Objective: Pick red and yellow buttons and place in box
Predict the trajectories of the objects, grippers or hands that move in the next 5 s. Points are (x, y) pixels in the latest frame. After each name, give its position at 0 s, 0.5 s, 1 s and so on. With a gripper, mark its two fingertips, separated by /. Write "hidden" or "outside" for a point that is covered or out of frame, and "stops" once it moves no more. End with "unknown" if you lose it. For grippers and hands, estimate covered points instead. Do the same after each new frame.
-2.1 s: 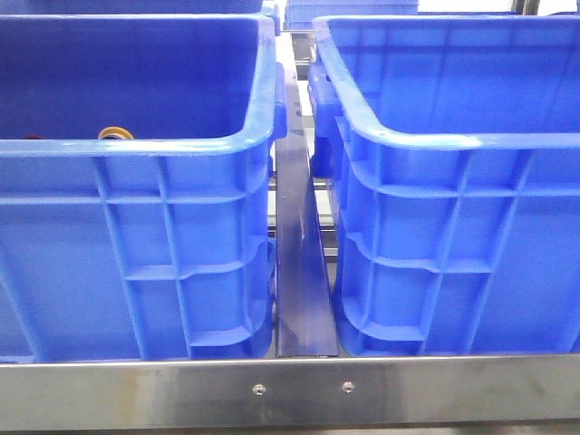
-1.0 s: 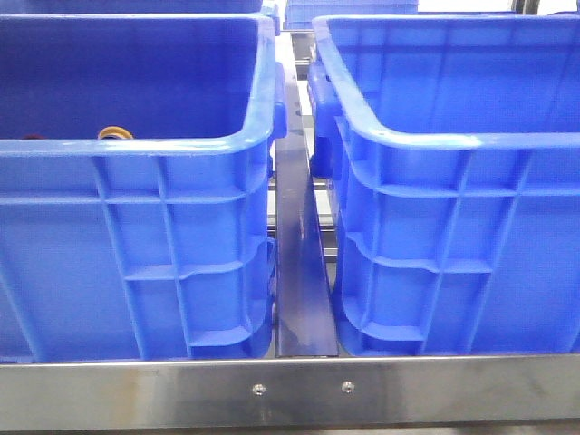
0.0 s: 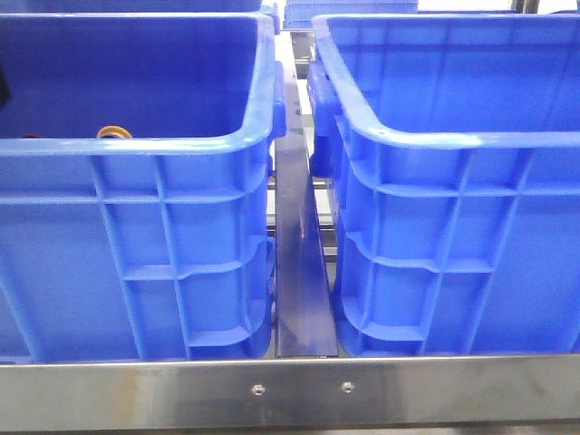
red push button: (27, 158) hidden (27, 158) (24, 103) (58, 43) (221, 19) (270, 23) stops
left gripper: (0, 113)/(3, 103) (0, 164)/(37, 156) (1, 173)/(29, 165) (1, 121)/(26, 108) (38, 62)/(66, 43) (204, 36)/(234, 13) (253, 40)/(284, 13) stops

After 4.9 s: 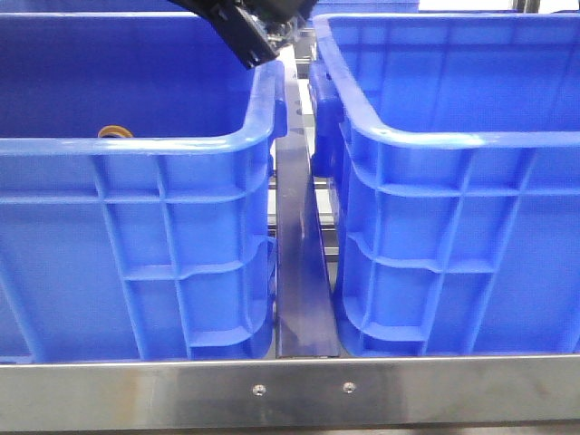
red push button: (269, 22) (269, 22) (269, 18) (328, 10) (456, 24) (493, 75) (468, 119) (463, 133) (463, 137) stops
left gripper: (252, 39)/(283, 13) (252, 39)/(283, 13) (253, 35)/(283, 9) (243, 50)/(304, 0) (242, 46)/(305, 1) stops
right gripper: outside (339, 13)/(335, 0) (310, 0)/(293, 0) (360, 0)/(345, 0) (477, 8)/(459, 5) (505, 41)/(486, 33) (472, 90)/(458, 82) (460, 109)/(447, 100) (454, 117)/(442, 107) (455, 104)/(448, 93) (509, 38)/(500, 25)

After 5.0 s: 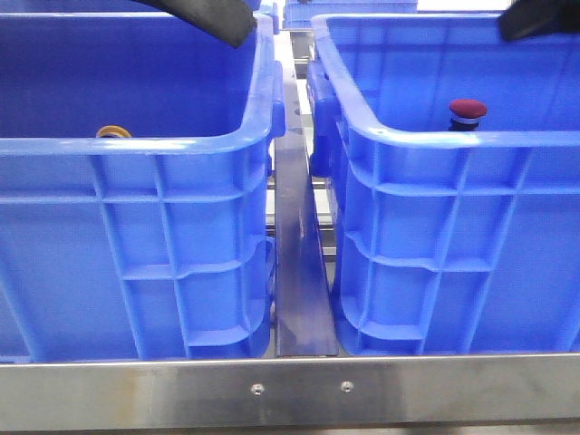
yellow push button: (105, 152) (105, 152) (105, 152) (105, 152) (105, 152) (105, 152) (106, 129) (129, 45) (248, 7) (295, 26) (294, 26)
left gripper: (242, 42)/(304, 0) (184, 46)/(260, 21) (61, 63)/(148, 56) (24, 119)/(108, 109) (41, 162)/(115, 153) (67, 169)/(112, 161) (81, 146)/(113, 136) (109, 63)/(141, 44) (229, 18)/(260, 3) (275, 43)/(309, 16) (275, 43)/(308, 16)

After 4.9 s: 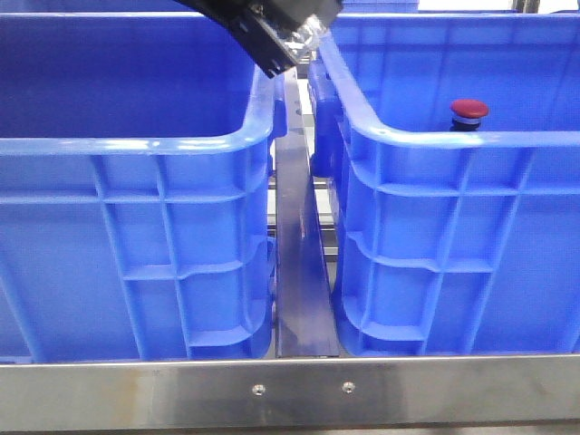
yellow push button: (295, 26) (294, 26) (294, 26) (294, 26) (298, 21) (343, 18) (489, 44) (567, 76) (535, 114) (529, 133) (529, 139)
left gripper: (275, 43)/(308, 16) (275, 43)/(308, 16) (275, 43)/(307, 16) (275, 42)/(307, 16) (271, 44)/(308, 12) (255, 58)/(314, 8) stops
right gripper: outside outside outside (351, 4)/(337, 0) (340, 0)/(320, 0) (352, 0)/(333, 0) outside outside (557, 85)/(522, 78) (552, 105)/(514, 100) (552, 103)/(506, 100)

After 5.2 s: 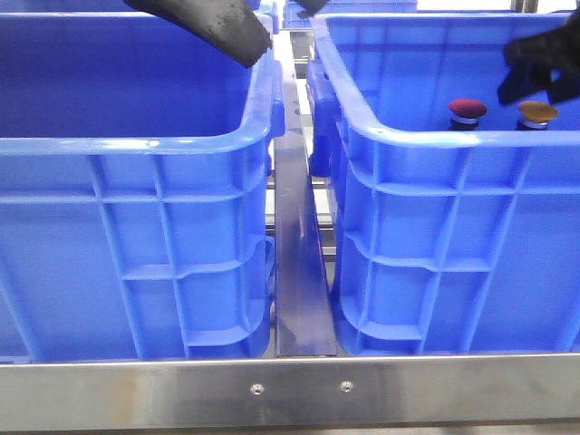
left gripper: (256, 61)/(314, 11) (232, 63)/(289, 30) (91, 26)/(160, 22) outside outside outside outside outside outside outside outside

